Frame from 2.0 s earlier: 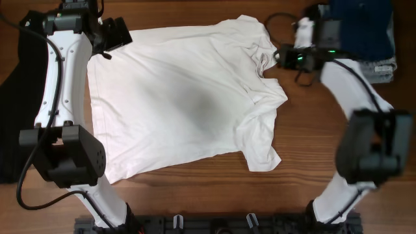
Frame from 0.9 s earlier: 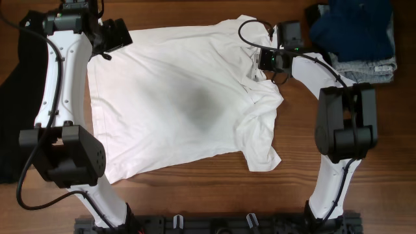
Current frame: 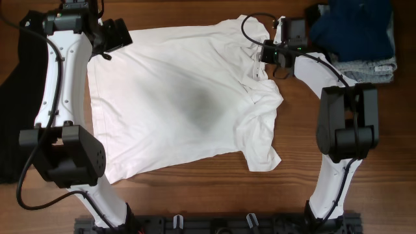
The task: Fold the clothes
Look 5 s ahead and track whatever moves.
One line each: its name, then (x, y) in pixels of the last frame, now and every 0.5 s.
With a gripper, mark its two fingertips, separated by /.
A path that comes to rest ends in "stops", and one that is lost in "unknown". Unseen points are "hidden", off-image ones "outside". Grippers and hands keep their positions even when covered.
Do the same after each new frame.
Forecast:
white t-shirt: (182, 96) (182, 96) (182, 96) (185, 96) (188, 96) (188, 96) (188, 96) (188, 96) (190, 96) (197, 98) (200, 99)
robot's left gripper: (93, 52)/(125, 40) (93, 52)/(125, 40) (93, 52)/(125, 40) (93, 52)/(125, 40) (94, 54)/(125, 41) (84, 83)/(118, 65) (103, 116)/(131, 95) (110, 128)/(136, 108) (110, 125)/(136, 105) (110, 126)/(135, 106) (109, 133)/(135, 113)
robot's right gripper: (263, 49)/(269, 50) (258, 54)/(265, 55) (263, 59)/(263, 59) (299, 49)/(299, 49) (292, 48)/(317, 57) (290, 72)/(321, 80) (261, 95)/(288, 104) (248, 112)/(269, 119) (265, 115)/(265, 116) (308, 128)/(314, 131) (306, 126)/(326, 137)

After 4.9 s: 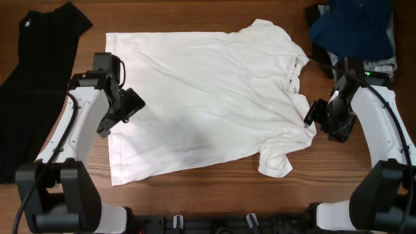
robot's left gripper: (110, 130)/(135, 110) (110, 156)/(132, 129) (129, 184)/(137, 157) (130, 174)/(130, 169) (126, 159)/(126, 159) (125, 155)/(125, 155) stops
robot's right gripper: (307, 126)/(328, 138) (283, 124)/(305, 133) (281, 122)/(303, 130) (281, 122)/(303, 130) (276, 147)/(295, 156) (254, 166)/(272, 167) (256, 163)/(268, 164) (261, 168)/(267, 169) (267, 166)/(267, 166) (303, 156)/(303, 156) (307, 151)/(307, 151)

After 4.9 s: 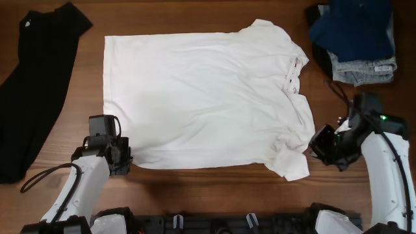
white t-shirt: (205, 100) (205, 100) (205, 100) (205, 100) (204, 99) (204, 94) (206, 89) (208, 86) stops
robot's left gripper: (124, 156)/(124, 156) (124, 156)/(124, 156) (124, 156)/(124, 156) (124, 156)/(124, 156) (124, 156)/(124, 156) (112, 135)/(112, 135) (106, 137)/(106, 137) (108, 125)/(108, 125) (109, 104)/(109, 104) (96, 111)/(116, 90) (81, 96)/(109, 78)
robot's right gripper: (310, 154)/(310, 154) (292, 153)/(299, 158) (287, 165)/(295, 171) (283, 171)/(293, 179) (283, 171)/(283, 171) (296, 142)/(297, 142) (312, 136)/(312, 136) (295, 94)/(295, 94) (288, 91)/(289, 91) (281, 83)/(297, 88) (286, 58)/(310, 61)

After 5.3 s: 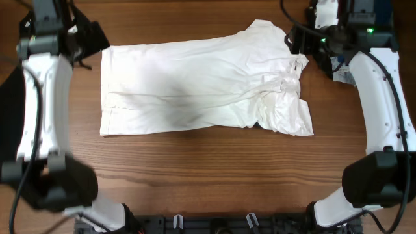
robot's left gripper: (68, 52)/(101, 38) (90, 56)/(117, 46) (95, 50)/(120, 42) (99, 54)/(122, 46) (108, 51)/(113, 50) (108, 67)/(108, 67) (104, 69)/(104, 69) stops
robot's right gripper: (284, 40)/(309, 39) (267, 49)/(291, 46) (267, 50)/(291, 47) (269, 52)/(293, 49) (269, 53)/(293, 49) (268, 28)/(291, 25) (270, 27)/(288, 26) (271, 33)/(287, 33) (276, 33)/(277, 33) (278, 7)/(287, 6) (242, 26)/(259, 22)

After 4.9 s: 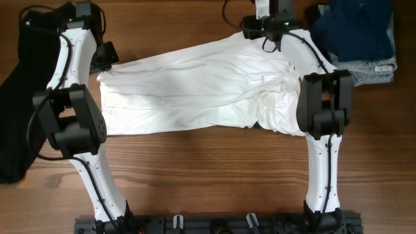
white t-shirt: (212, 86) (212, 86) (212, 86) (211, 89) (210, 103) (211, 108) (211, 108) (212, 108) (211, 107) (201, 106) (176, 103)
robot's left gripper: (105, 69)/(105, 69) (105, 69)/(105, 69) (105, 68)/(105, 68) (104, 71)/(104, 71) (101, 84)/(101, 84) (99, 107)/(117, 101) (91, 106)/(120, 97) (99, 110)/(128, 103) (116, 114)/(122, 112) (105, 109)/(106, 108) (85, 89)/(86, 89)
robot's right gripper: (241, 25)/(256, 21) (249, 24)/(267, 21) (256, 31)/(259, 31) (281, 25)/(281, 25) (279, 68)/(279, 68) (268, 87)/(286, 89) (260, 68)/(281, 68) (253, 64)/(272, 63) (252, 62)/(271, 62) (251, 64)/(269, 66) (241, 92)/(241, 92)

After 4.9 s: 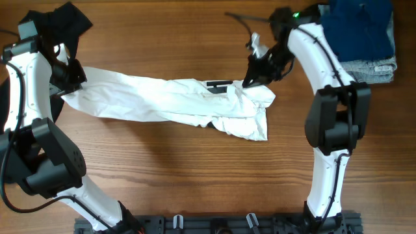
white t-shirt: (174, 103) (184, 104) (193, 104) (202, 105) (202, 105) (201, 105) (231, 102) (240, 99) (224, 99) (220, 98) (220, 98)
robot's left gripper: (80, 88)/(81, 88) (140, 85)/(141, 85) (158, 90)/(172, 92) (161, 89)/(190, 92) (114, 84)/(143, 74) (104, 85)/(134, 75) (100, 86)/(130, 76) (96, 86)/(127, 76) stops
robot's right gripper: (243, 88)/(243, 88) (249, 68)/(249, 68) (267, 39)/(268, 39) (277, 46)/(277, 46) (259, 91)/(278, 98) (246, 110)/(266, 114) (277, 102)/(277, 103) (290, 81)/(291, 81) (217, 84)/(217, 84) (191, 94)/(207, 88) (208, 82)/(223, 77)

